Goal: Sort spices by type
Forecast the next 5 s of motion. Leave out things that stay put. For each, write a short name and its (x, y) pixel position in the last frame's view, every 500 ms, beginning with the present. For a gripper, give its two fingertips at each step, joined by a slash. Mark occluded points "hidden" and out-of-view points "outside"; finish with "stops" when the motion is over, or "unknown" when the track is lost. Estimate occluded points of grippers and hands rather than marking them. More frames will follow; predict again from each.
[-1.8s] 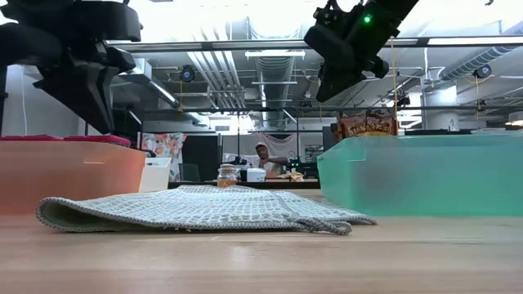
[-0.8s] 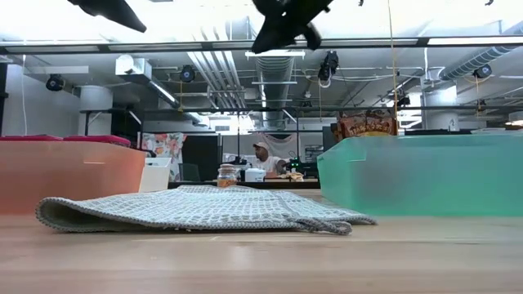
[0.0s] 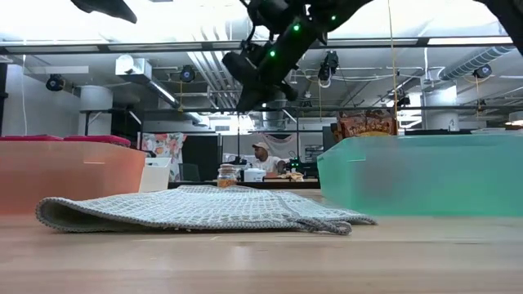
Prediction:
small glass spice jar: (227, 177) (227, 177) (227, 177) (226, 165) (223, 133) (220, 101) (211, 74) (197, 50) (183, 25) (189, 22) (190, 23)
robot's left gripper: (137, 20)/(137, 20) (137, 20)/(137, 20) (137, 20)/(137, 20) (137, 20)/(137, 20) (139, 24)/(139, 24) (144, 38)/(144, 37) (159, 52)/(149, 45) (184, 59)/(174, 53) (192, 45)/(185, 37) (198, 43)/(194, 37) (200, 42)/(197, 34)
robot's right gripper: (241, 109)/(242, 109) (224, 128)/(241, 134) (216, 163)/(240, 165) (221, 171)/(238, 171) (226, 169)/(236, 169) (220, 109)/(230, 110) (203, 24)/(213, 36) (190, 8)/(201, 23) outside/(192, 10) outside/(193, 11) outside/(198, 2)

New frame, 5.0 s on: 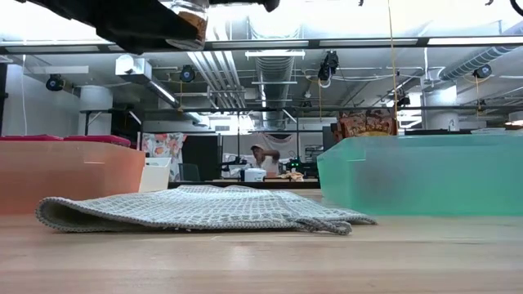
small glass spice jar: (190, 23) hidden hidden hidden hidden (196, 6) (246, 25) (261, 27) (264, 33) (266, 35) (257, 37)
robot's left gripper: (200, 42)/(197, 34) outside outside outside outside (196, 5)/outside (194, 14)/(194, 0) (232, 21)/outside (258, 36)/(274, 12) (265, 36)/(278, 15) (260, 34)/(270, 19)
robot's right gripper: outside/(198, 2) outside outside outside outside outside (234, 30)/(244, 25) (247, 31)/(255, 20) (252, 38)/(259, 25) stops

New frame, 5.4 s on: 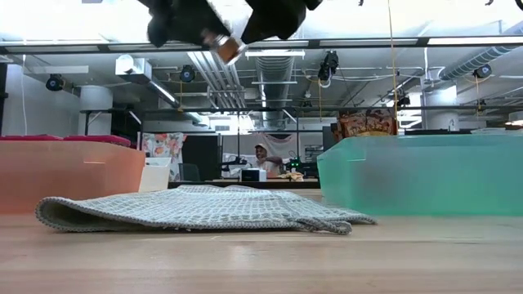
small glass spice jar: (226, 47) (152, 109) (135, 113) (118, 117) (119, 132) hidden hidden hidden hidden hidden hidden
robot's left gripper: (226, 42)/(233, 32) (153, 102)/(160, 104) (122, 112)/(128, 114) (116, 111)/(122, 113) (117, 125)/(124, 127) (124, 142)/(131, 146) (123, 158)/(130, 161) (124, 166)/(132, 169) (127, 168)/(135, 171) (124, 168)/(133, 172) (121, 161)/(130, 166)
robot's right gripper: (247, 40)/(265, 22) (244, 36)/(263, 26) (260, 62)/(275, 52) stops

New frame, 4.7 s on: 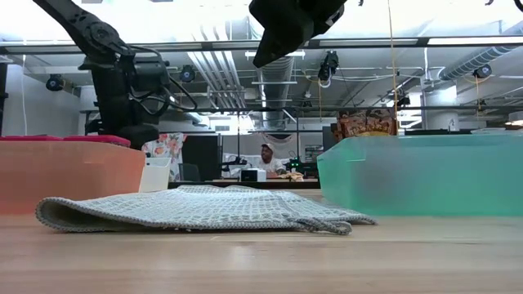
robot's left gripper: (123, 168)/(133, 172) (121, 155)/(131, 160) (133, 136)/(143, 139) (181, 35)/(183, 28) outside outside (162, 24)/(151, 9) (145, 49)/(133, 36) (131, 49)/(117, 36) (134, 64)/(120, 53) (132, 67)/(116, 59)
robot's right gripper: (259, 64)/(275, 54) (259, 63)/(274, 55) (260, 66)/(276, 56) (236, 62)/(250, 54) (193, 33)/(206, 39) (210, 1)/(217, 16) outside/(281, 16) (352, 4)/(343, 18) (400, 15)/(391, 27) (420, 25)/(408, 37) (427, 36)/(407, 50)

